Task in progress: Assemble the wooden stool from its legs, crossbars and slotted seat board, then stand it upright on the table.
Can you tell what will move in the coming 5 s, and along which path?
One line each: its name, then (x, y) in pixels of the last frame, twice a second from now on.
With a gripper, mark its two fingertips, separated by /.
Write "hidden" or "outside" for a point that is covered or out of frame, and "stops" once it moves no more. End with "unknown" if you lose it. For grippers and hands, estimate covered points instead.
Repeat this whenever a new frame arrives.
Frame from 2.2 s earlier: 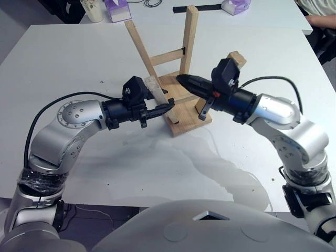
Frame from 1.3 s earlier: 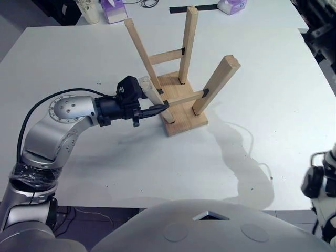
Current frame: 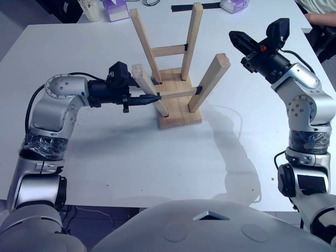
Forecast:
wooden stool: (175, 75) (175, 75) (176, 75) (175, 75) (176, 75) (179, 75) (181, 75) (177, 75) (176, 76) (176, 75) (175, 83)
left gripper: (161, 98)/(159, 83) (156, 85)/(149, 62) outside (108, 82)/(96, 83) (83, 87)/(80, 87) (144, 82)/(141, 82) (80, 17)/(83, 21) outside (146, 16)/(148, 19) (125, 67)/(126, 67) (134, 113)/(133, 111)
right gripper: (229, 32)/(230, 35) (234, 36)/(234, 39) (237, 28)/(236, 32) (240, 70)/(239, 71) (264, 67)/(262, 67) (218, 77)/(217, 79) (217, 5)/(215, 9) outside (185, 28)/(184, 31) (202, 42)/(202, 43) (183, 90)/(184, 91)

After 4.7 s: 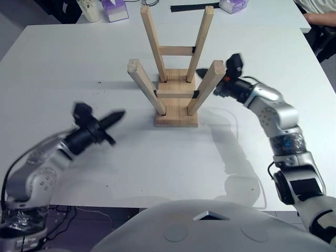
wooden stool: (176, 75) (174, 88) (165, 103) (189, 107) (197, 108) (198, 108) (198, 109) (193, 100) (188, 96) stops
left gripper: (125, 111)/(124, 110) (140, 115)/(139, 112) (133, 107)/(131, 104) (122, 112)/(121, 111) (130, 126)/(129, 124) (145, 141)/(144, 140) (165, 159)/(164, 157) (160, 146)/(159, 144) (143, 130)/(142, 128) (141, 130)/(140, 128) (144, 133)/(142, 131)
right gripper: (196, 70)/(196, 71) (174, 103)/(175, 104) (158, 118)/(158, 120) (183, 125)/(183, 127) (234, 68)/(234, 72) (258, 50)/(258, 53) (236, 111)/(236, 113) (224, 122)/(224, 123) (219, 125)/(220, 127) (219, 128)/(220, 129) (221, 129)/(221, 131)

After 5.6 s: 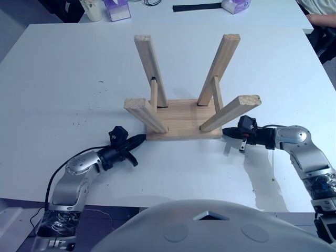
wooden stool: (186, 96) (185, 103) (184, 106) (182, 101) (180, 97) (181, 97) (176, 95) (177, 93) (182, 94) (188, 83) (169, 54)
left gripper: (146, 137)/(145, 134) (140, 147)/(139, 145) (136, 150)/(134, 147) (135, 136)/(133, 133) (129, 131)/(127, 128) (131, 141)/(126, 133) (145, 138)/(140, 124) (148, 133)/(143, 119) (152, 131)/(146, 121) (146, 117)/(139, 109) (104, 56)/(109, 64)
right gripper: (222, 130)/(222, 132) (232, 137)/(232, 140) (238, 138)/(239, 141) (235, 126)/(236, 129) (231, 119)/(231, 123) (227, 120)/(225, 131) (216, 120)/(214, 135) (213, 119)/(211, 134) (214, 120)/(210, 132) (232, 111)/(226, 120) (214, 87)/(210, 79)

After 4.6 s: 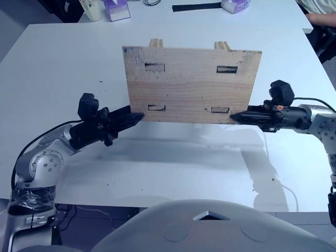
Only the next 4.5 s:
wooden stool: (189, 81) (164, 48) (172, 50) (173, 46) stops
left gripper: (144, 114)/(138, 106) (94, 42)/(102, 53) (115, 36)/(120, 46) (120, 30)/(123, 40) (80, 18)/(87, 29) outside outside outside outside outside
right gripper: (237, 108)/(229, 117) (208, 81)/(205, 70) (217, 53)/(219, 42) (217, 40)/(220, 29) (252, 26)/(256, 18) outside outside outside outside outside

